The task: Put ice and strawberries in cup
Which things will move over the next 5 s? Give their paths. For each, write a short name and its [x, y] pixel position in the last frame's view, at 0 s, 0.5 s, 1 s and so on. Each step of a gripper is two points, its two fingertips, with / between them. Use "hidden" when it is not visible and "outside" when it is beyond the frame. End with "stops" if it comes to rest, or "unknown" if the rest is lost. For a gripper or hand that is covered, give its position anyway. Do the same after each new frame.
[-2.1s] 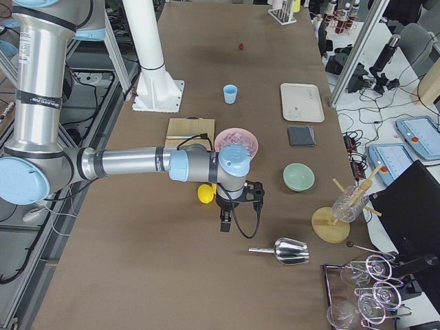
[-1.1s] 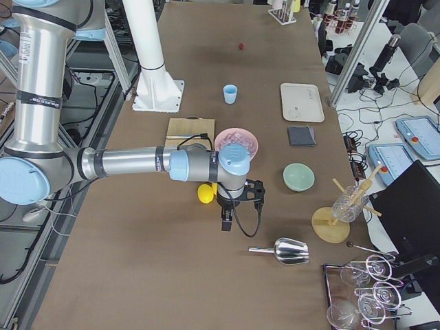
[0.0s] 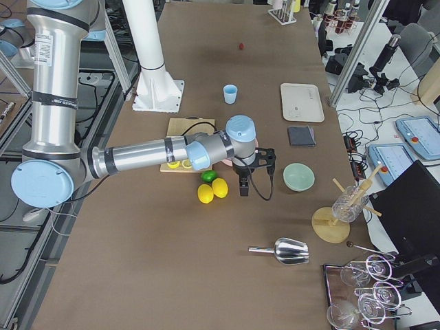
clear ice cube: hidden hidden [234, 148] [234, 148] [234, 147] [235, 143] [239, 127] [236, 109] [232, 90] hidden hidden
robot's right gripper: [245, 176]/[244, 197] [252, 146]/[248, 162] [246, 137]/[242, 151] [241, 138]/[237, 150] [238, 141]/[235, 149] [236, 142]/[235, 146] [242, 125]/[241, 129] [240, 98]/[239, 102] [233, 81]/[232, 84] [231, 80]/[231, 83] [233, 77]/[231, 86]

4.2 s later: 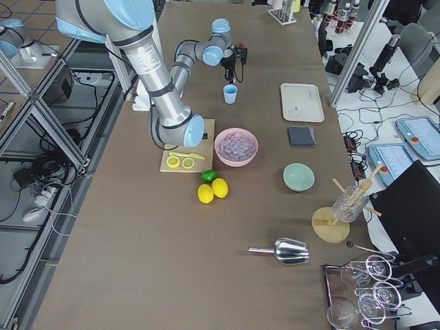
clear ice cube: [236, 144] [236, 144] [236, 144] [236, 144] [236, 144] [236, 144] [236, 144] [236, 144] [236, 144] [235, 143] [236, 132]
robot's right gripper: [232, 79]/[231, 83] [232, 80]/[231, 84] [235, 79]/[233, 90] [246, 102]/[246, 114] [248, 121]/[250, 135] [244, 128]/[245, 142] [241, 132]/[243, 144] [238, 134]/[239, 146] [235, 136]/[236, 146] [234, 138]/[235, 145] [235, 133]/[236, 139]

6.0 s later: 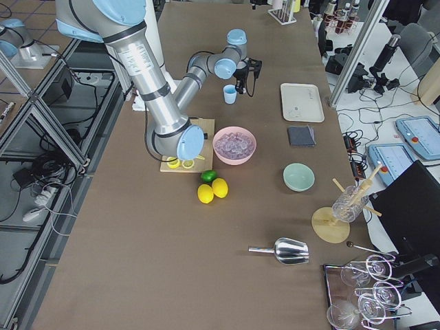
clear ice cube: [245, 148] [245, 148] [245, 148] [245, 148] [245, 148] [245, 148] [245, 148] [245, 148] [245, 148] [246, 141] [247, 128]
robot's right gripper: [243, 90]/[242, 95] [235, 81]/[233, 85] [233, 79]/[230, 88] [235, 88]/[232, 99] [238, 108]/[238, 121] [242, 124]/[244, 137] [242, 136]/[246, 147] [243, 142]/[246, 151] [242, 142]/[245, 149] [241, 142]/[243, 149] [241, 140]/[242, 144]

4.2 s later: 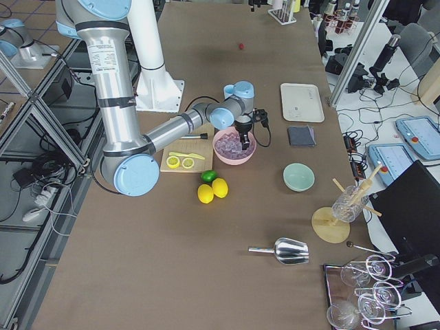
clear ice cube: [245, 148] [246, 136] [247, 123] [247, 111] [241, 102] [234, 93] hidden hidden hidden hidden hidden
robot's left gripper: [258, 8]/[252, 12] [257, 8]/[251, 12] [257, 9]/[251, 12] [257, 10]/[251, 14] [256, 12]/[250, 16] [255, 13]/[250, 16] [255, 13]/[250, 16] [254, 13]/[249, 16] [256, 17]/[251, 20] [254, 23]/[250, 27] [253, 27]/[249, 33]
robot's right gripper: [242, 142]/[244, 149] [240, 142]/[242, 149] [242, 134]/[243, 138] [245, 105]/[245, 109] [235, 85]/[234, 89] [231, 78]/[230, 82] [232, 78]/[230, 89] [234, 94]/[233, 105] [246, 123]/[250, 137] [244, 177]/[250, 195] [230, 210]/[234, 234]

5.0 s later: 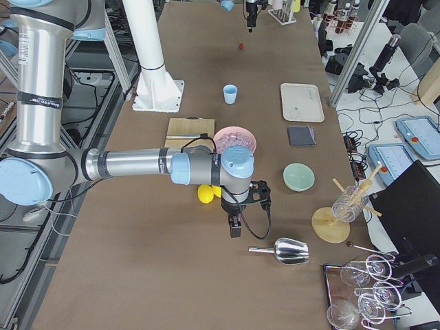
red strawberry: [241, 47] [241, 47] [241, 47] [241, 47] [241, 47] [241, 47] [241, 49] [238, 63] [229, 78] hidden hidden
robot's left gripper: [253, 28]/[249, 33] [248, 34]/[243, 40] [243, 40]/[238, 46] [243, 42]/[238, 47] [242, 43]/[237, 49] [241, 45]/[238, 49] [241, 48]/[239, 50] [235, 70]/[234, 71] [227, 82]/[226, 83] stops

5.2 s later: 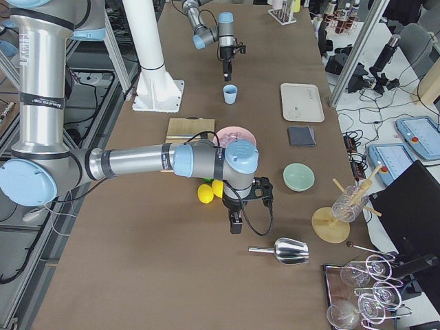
robot's left gripper: [228, 82]/[225, 83] [234, 75]/[232, 77] [247, 46]/[244, 49] [253, 17]/[248, 21] outside/[248, 3] outside outside outside outside stops
robot's right gripper: [230, 206]/[233, 230] [230, 207]/[233, 231] [229, 208]/[233, 232] [229, 208]/[232, 232] [229, 208]/[232, 232] [227, 211]/[229, 235] stops

